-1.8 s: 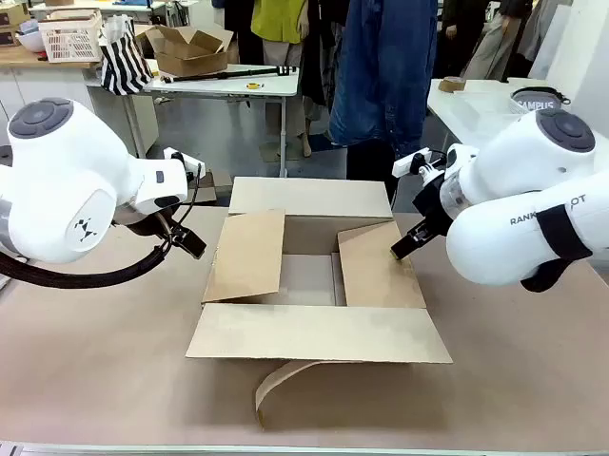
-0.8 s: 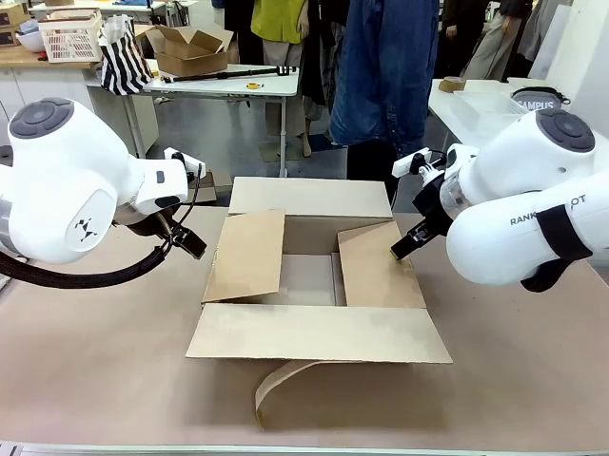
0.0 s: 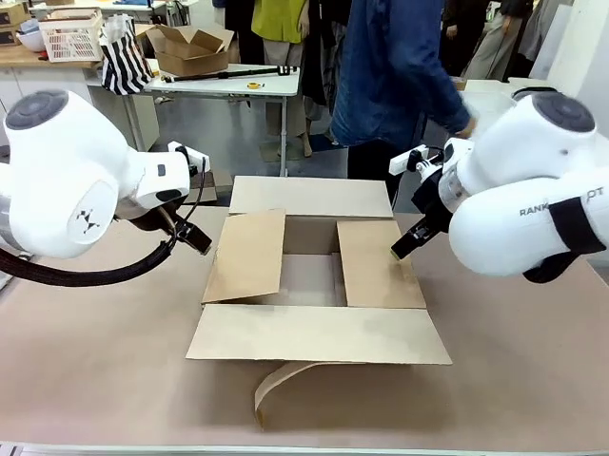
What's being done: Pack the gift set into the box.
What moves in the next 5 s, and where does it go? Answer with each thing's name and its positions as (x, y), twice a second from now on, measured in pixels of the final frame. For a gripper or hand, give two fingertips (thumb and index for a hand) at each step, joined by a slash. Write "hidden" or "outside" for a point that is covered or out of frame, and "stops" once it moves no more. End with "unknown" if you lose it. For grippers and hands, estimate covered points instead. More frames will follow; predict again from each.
black and white marker pen: hidden hidden hidden (522, 137) (522, 137) (522, 137) (522, 137) (522, 137) (522, 137) (522, 137) (525, 123)
yellow highlighter: hidden hidden (542, 142) (521, 117) (498, 95) (488, 105) (481, 110) stops
hand on the left: (470, 136)/(476, 139) outside outside outside (495, 94)/(499, 93) (483, 102)/(488, 103) (482, 104)/(487, 104) (498, 96)/(504, 95) (512, 110)/(519, 110) (516, 133)/(523, 135) (518, 123)/(525, 123)
robot's left gripper: (204, 250)/(172, 229) (183, 183)/(161, 153) (181, 200)/(164, 171) (113, 162)/(97, 183) (69, 63)/(69, 124) (78, 54)/(77, 115) (71, 56)/(71, 117) (192, 122)/(146, 144) (274, 192)/(223, 186) (275, 187)/(224, 181) (297, 231)/(246, 218)
robot's right gripper: (426, 231)/(395, 253) (466, 155)/(426, 187) (440, 160)/(401, 176) (471, 113)/(457, 63) (580, 128)/(584, 62) (574, 157)/(574, 97) (579, 151)/(579, 89) stops

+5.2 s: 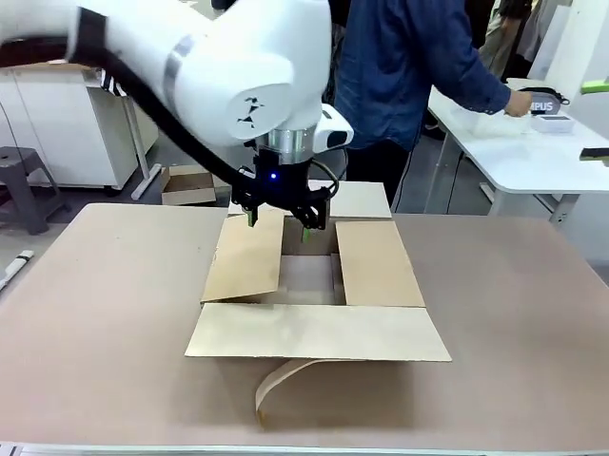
white digital clock: (554, 123) (554, 123) (554, 123) (554, 123) (554, 123) (554, 123) (554, 123) (554, 120) (551, 103) (521, 87) (490, 109)
black and white marker pen: (527, 113) (507, 91) (479, 105) (475, 110) (475, 111) (475, 111) (475, 111) (475, 111) (475, 111) (475, 111) hidden
hand on the left: (521, 113)/(528, 112) (506, 93)/(512, 91) (480, 105)/(486, 104) (476, 107)/(481, 109) (483, 102)/(489, 101) (508, 98)/(514, 97) (543, 108)/(552, 107) (548, 122)/(557, 124) (543, 107)/(551, 109) (512, 93)/(520, 95) (485, 110)/(495, 113)
robot's left gripper: (306, 238)/(257, 222) (307, 250)/(262, 230) (279, 251)/(238, 226) (279, 257)/(239, 230) (275, 260)/(236, 234) (263, 248)/(223, 220) (236, 229)/(191, 200) (219, 233)/(168, 212) (202, 227)/(149, 221) (200, 224)/(159, 225) (188, 226)/(159, 236)

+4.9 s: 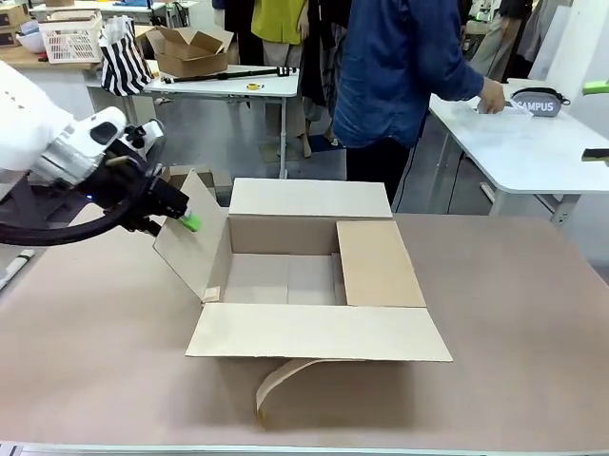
grey CAMPUS pouch: (538, 102) (538, 102) (538, 102) (538, 102) hidden hidden hidden hidden (494, 90) (490, 96) (488, 103)
white digital clock: (490, 106) (490, 118) (489, 119) (489, 120) hidden hidden hidden hidden (492, 122) hidden hidden
hand on the left: (485, 109)/(495, 112) (486, 114)/(497, 116) (486, 112)/(496, 115) (485, 111)/(495, 115) outside outside outside outside (485, 84)/(491, 86) (482, 89)/(488, 91) (481, 97)/(487, 99)
robot's left gripper: (195, 228)/(166, 236) (178, 236)/(151, 249) (184, 239)/(157, 253) stops
robot's right gripper: (579, 152)/(579, 90) (579, 152)/(579, 90) (579, 152)/(579, 90) (497, 160)/(481, 104) (381, 219)/(341, 206) (390, 219)/(350, 214) (379, 248)/(338, 256) (380, 237)/(338, 257) (372, 239)/(331, 260) (386, 245)/(343, 266) (383, 255)/(341, 273)

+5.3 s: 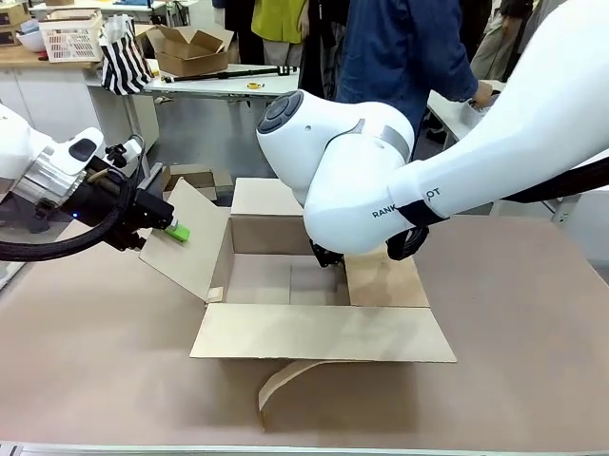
brown cardboard box: (310, 289) (313, 289) (314, 289) (314, 289) (316, 289) (320, 289) stops
hand on the left: (481, 103)/(488, 105) (482, 103)/(490, 105) (483, 102)/(490, 105) (483, 102)/(490, 105) outside outside (419, 169)/(416, 176) (392, 175)/(398, 181) (398, 184)/(405, 190) (413, 190)/(420, 196) (410, 179)/(417, 184)
robot's right gripper: (388, 248)/(345, 267) (407, 219)/(362, 242) (427, 193)/(381, 222) (422, 198)/(377, 226) (463, 199)/(409, 218) (485, 235)/(431, 228) (497, 247)/(453, 228) (493, 250)/(446, 233) stops

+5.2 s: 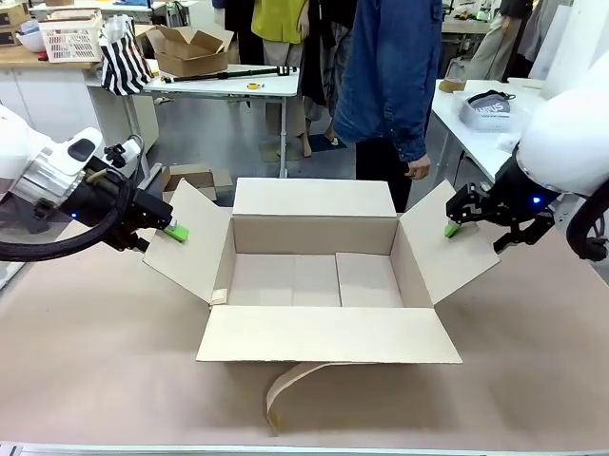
translucent plastic basket: (491, 113) (491, 112) (491, 111) (491, 110) (488, 87) (473, 88) (444, 103) (416, 116) (387, 126) (353, 151) (329, 210)
grey CAMPUS pouch: (489, 106) (489, 105) (489, 104) (489, 103) (488, 80) (479, 83) (445, 97) (416, 108) (388, 116) (364, 139) (341, 197)
white digital clock: (492, 122) (492, 121) (492, 120) (492, 119) (482, 95) (464, 98) (424, 108) (384, 115) (344, 120) (307, 142) (281, 202)
yellow highlighter: hidden hidden hidden hidden hidden hidden hidden hidden (429, 145) (404, 174) (386, 234)
hand on the left: (408, 175)/(416, 180) (443, 151)/(447, 157) (477, 127)/(479, 135) (512, 104)/(510, 113) (501, 78)/(498, 88) (471, 85)/(466, 94) (415, 93)/(413, 102) (366, 96)/(363, 107) (322, 97)/(317, 110) (280, 116)/(268, 130) (249, 182)/(237, 193)
hand on the right: outside outside outside outside (467, 62)/(475, 63) (478, 66)/(488, 66) (470, 79)/(480, 82) (458, 93)/(469, 99) (445, 108)/(456, 116) (425, 131)/(437, 141) (403, 187)/(415, 197)

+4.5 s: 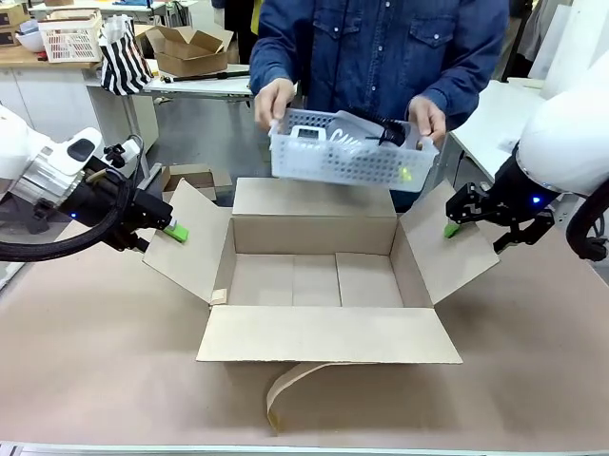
translucent plastic basket: (353, 151) (329, 210) (321, 256) (319, 269) stops
grey CAMPUS pouch: (364, 139) (341, 197) (334, 246) (332, 265) stops
white digital clock: (307, 142) (281, 202) (275, 252) (275, 269) stops
yellow highlighter: (404, 174) (386, 234) (381, 273) (376, 291) stops
hand on the left: (280, 116)/(268, 130) (249, 182)/(237, 193) (243, 234)/(231, 245) (245, 253)/(233, 264) (267, 206)/(259, 218) (300, 159)/(301, 170) outside outside outside outside outside
hand on the right: (425, 131)/(437, 141) (403, 187)/(415, 197) (396, 231)/(407, 240) (390, 252)/(402, 260) (393, 204)/(398, 217) (419, 159)/(406, 166) (406, 205)/(410, 211) (402, 208)/(410, 211) stops
robot's left gripper: (183, 238)/(155, 252) (183, 238)/(155, 252) (183, 238)/(155, 252) (183, 238)/(155, 252) (183, 238)/(155, 252) (183, 238)/(155, 252) (183, 238)/(155, 252) (183, 238)/(155, 252) (183, 238)/(155, 252) (183, 237)/(156, 252) (64, 127)/(93, 169)
robot's right gripper: (495, 250)/(449, 233) (495, 250)/(449, 233) (495, 250)/(449, 233) (495, 250)/(449, 233) (495, 250)/(449, 233) (495, 250)/(449, 233) (495, 250)/(449, 233) (495, 250)/(449, 233) (495, 250)/(449, 233) (494, 249)/(448, 232) (531, 154)/(515, 106)

